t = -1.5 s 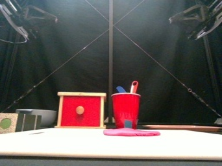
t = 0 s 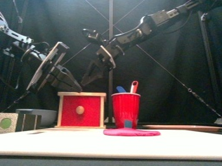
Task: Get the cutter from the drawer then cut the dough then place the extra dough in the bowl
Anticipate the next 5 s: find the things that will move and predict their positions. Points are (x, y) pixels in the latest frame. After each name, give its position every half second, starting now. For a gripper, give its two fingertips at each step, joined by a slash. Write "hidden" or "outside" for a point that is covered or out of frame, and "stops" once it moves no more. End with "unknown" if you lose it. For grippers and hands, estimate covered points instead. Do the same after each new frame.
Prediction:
robot's left gripper: (75, 85)/(75, 84) (73, 92)/(74, 92) (73, 92)/(73, 92) (69, 95)/(69, 95) (67, 95)/(68, 95) (76, 95)/(76, 95) (75, 101)/(86, 88) (70, 112)/(84, 97) (72, 111)/(84, 98) (72, 114)/(85, 102) (74, 113)/(83, 103)
robot's right gripper: (85, 77)/(85, 77) (82, 91)/(82, 91) (86, 92)/(86, 92) (88, 88)/(88, 88) (88, 89)/(88, 89) (89, 91)/(89, 91) (89, 91)/(89, 91) (88, 91)/(88, 91) stops

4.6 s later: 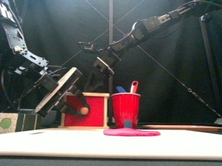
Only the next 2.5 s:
red drawer with wooden knob: (85, 111) (84, 112) (81, 111) (79, 111) stops
green and beige carton: (20, 123) (20, 123) (18, 123) (14, 123) stops
robot's left gripper: (73, 113)/(85, 102) (73, 113)/(83, 103) (68, 112)/(79, 102) (67, 112)/(78, 101) (68, 106)/(79, 95) (69, 107)/(80, 95)

